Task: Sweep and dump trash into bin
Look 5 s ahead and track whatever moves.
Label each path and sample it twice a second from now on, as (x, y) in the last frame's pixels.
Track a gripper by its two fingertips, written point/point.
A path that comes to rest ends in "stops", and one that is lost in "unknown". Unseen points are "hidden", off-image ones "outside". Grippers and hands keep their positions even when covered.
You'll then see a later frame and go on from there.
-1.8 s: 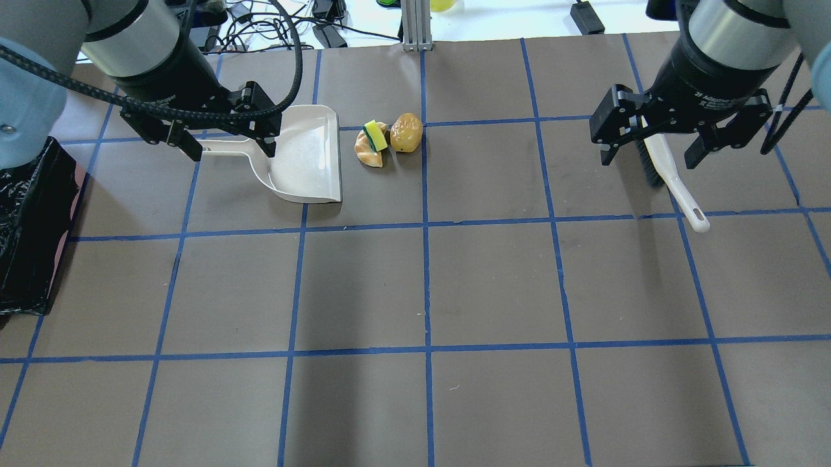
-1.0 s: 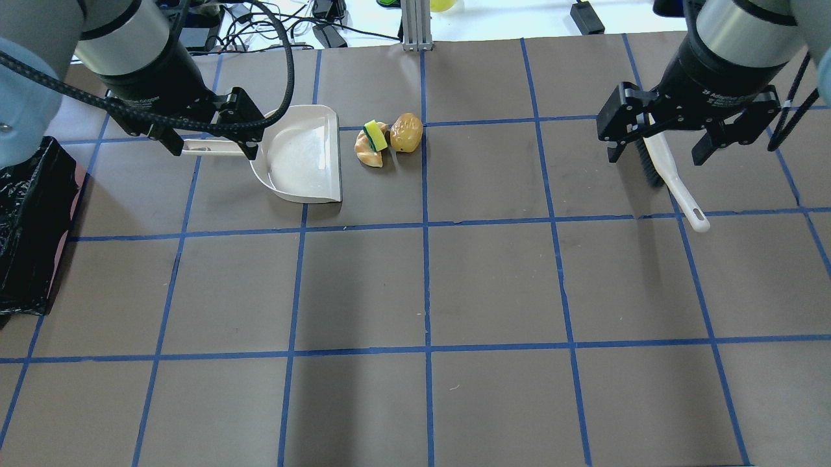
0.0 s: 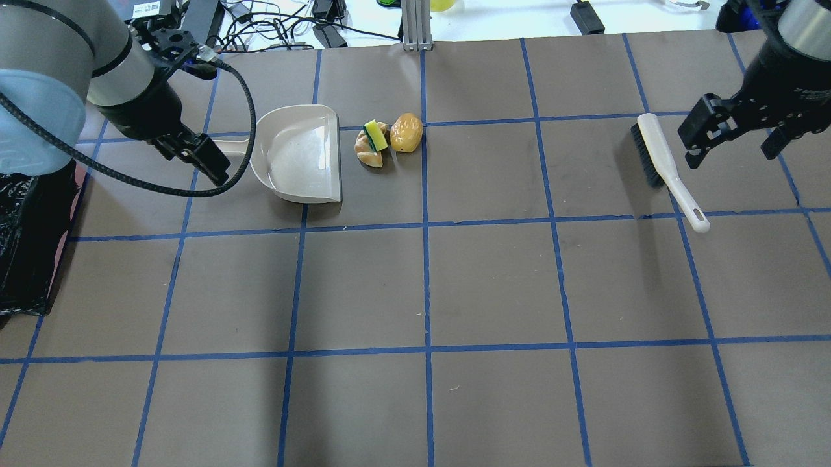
white hand brush with black bristles: (666, 166) (666, 166) (666, 166) (666, 166) (666, 166) (667, 164) (669, 162) (664, 142) (617, 137) (558, 136) (509, 141)
robot's left gripper: (176, 158)/(222, 182) (159, 151)/(185, 186) (181, 139)/(182, 181) (198, 125)/(195, 164) (213, 124)/(209, 162) (219, 123)/(215, 160) (217, 129)/(213, 165) (219, 135)/(215, 170) (221, 142)/(218, 174) (223, 150)/(221, 171) (223, 156)/(221, 168)
robot's right gripper: (690, 161)/(761, 153) (702, 148)/(762, 138) (675, 173)/(726, 164) (668, 196)/(714, 187) (669, 210)/(714, 203) (674, 211)/(705, 207) (684, 205)/(697, 203) (682, 185)/(695, 184) (625, 172)/(638, 171) (561, 175)/(575, 175) (498, 181)/(511, 181)

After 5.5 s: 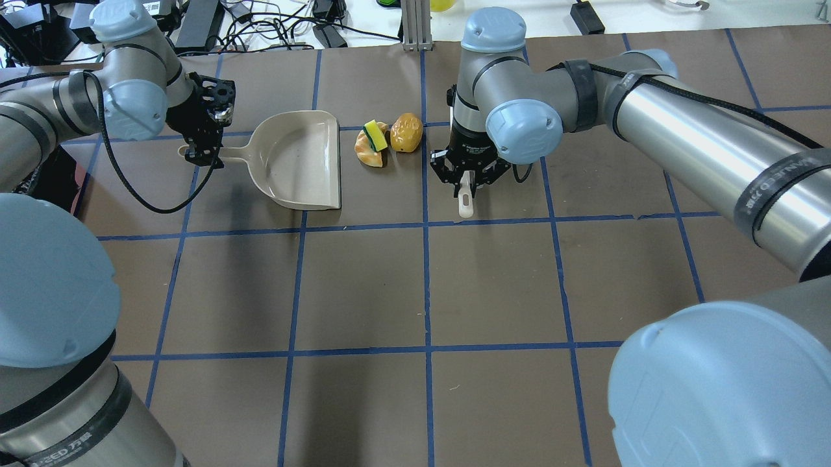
white hand brush with black bristles: (464, 149) (437, 150) (413, 154) (373, 161) (333, 168) (318, 170) (322, 168) (331, 157) (344, 140) (350, 136) (340, 139)
yellow and green sponge: (375, 135) (375, 135) (374, 135) hidden hidden hidden hidden hidden (300, 139) stops
brown toy potato: (406, 132) (404, 132) (396, 134) hidden hidden hidden hidden hidden (319, 125) stops
golden toy croissant: (369, 148) (369, 148) (369, 148) hidden hidden hidden hidden hidden (299, 153) stops
robot's right gripper: (457, 194)/(470, 195) (432, 194)/(444, 195) (408, 200)/(421, 201) (362, 202)/(374, 205) (317, 211)/(329, 214) (290, 219)/(303, 222) (302, 217)/(315, 221) (336, 193)/(349, 196) (346, 175)/(359, 177) (345, 172)/(358, 174) (338, 177)/(351, 178)

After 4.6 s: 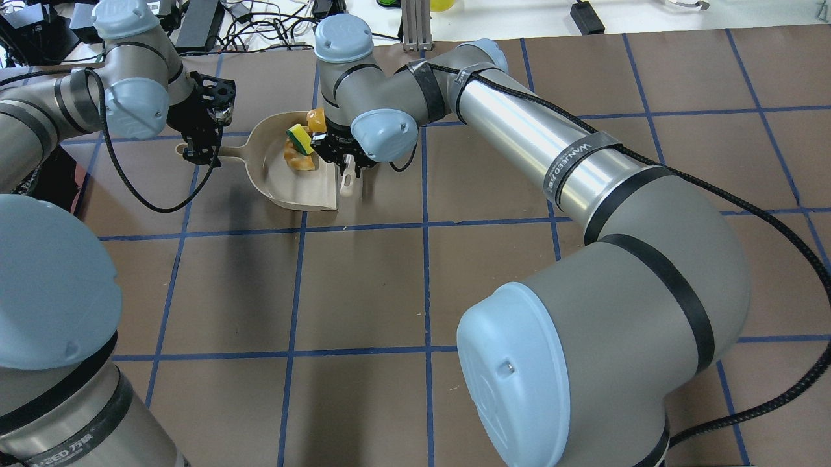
beige dustpan: (278, 160) (279, 160) (278, 159) (276, 158) (251, 150) (192, 131) (132, 113) (93, 101) hidden hidden hidden
white hand brush with black bristles: (351, 136) (339, 140) (340, 136) (343, 131) (384, 129) (484, 132) (583, 135) (650, 140) (657, 149) (662, 157) (663, 156)
yellow and green sponge: (300, 139) (296, 136) (290, 137) (283, 137) (254, 131) (191, 114) (128, 98) (87, 87) hidden hidden hidden
brown toy potato: (319, 125) (312, 123) (307, 124) (301, 124) (273, 117) (211, 98) (150, 79) (110, 66) hidden hidden hidden
golden toy croissant: (299, 153) (296, 153) (291, 153) (286, 153) (259, 147) (198, 131) (138, 115) (99, 105) hidden hidden hidden
robot's left gripper: (219, 155)/(218, 167) (220, 156)/(219, 168) (220, 155)/(218, 168) (218, 154)/(217, 166) (209, 149)/(207, 161) (164, 150)/(164, 163) (88, 132)/(89, 145) outside outside outside outside
robot's right gripper: (346, 173)/(358, 174) (336, 178)/(348, 180) (312, 195)/(325, 197) (309, 186)/(322, 188) (376, 168)/(389, 171) (501, 171)/(515, 173) (615, 176)/(630, 176) (675, 187)/(690, 186) (678, 199)/(691, 198) (669, 200)/(682, 199) (668, 196)/(687, 195)

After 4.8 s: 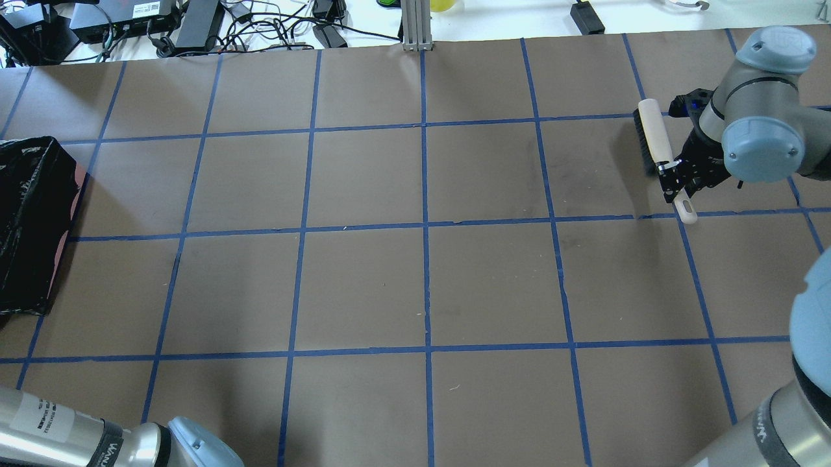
beige dustpan: hidden hidden hidden hidden hidden (3, 130) (72, 102) (177, 107) (234, 132) (273, 155) (280, 164)
robot's left gripper: outside outside outside outside outside outside outside (109, 87)/(102, 101) (178, 125)/(172, 138) (214, 140)/(208, 152) (221, 150)/(216, 162)
robot's right gripper: (669, 199)/(682, 198) (663, 187)/(709, 183) (685, 163)/(741, 160) (686, 131)/(751, 132) (640, 127)/(707, 124) (621, 127)/(690, 120) (590, 141)/(657, 130) stops

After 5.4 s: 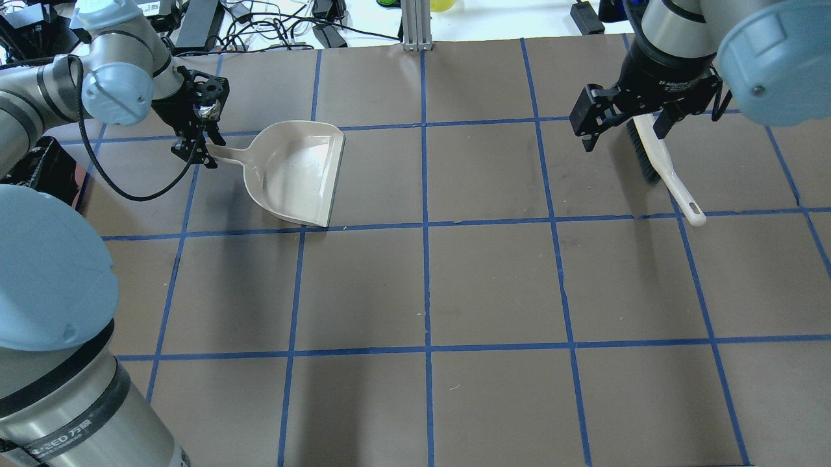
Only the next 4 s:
robot's left gripper: (221, 148)/(214, 167) (200, 114)/(191, 151) (187, 95)/(188, 136) (177, 106)/(200, 146) (177, 141)/(225, 168) (170, 147)/(234, 154) (188, 148)/(254, 152) stops

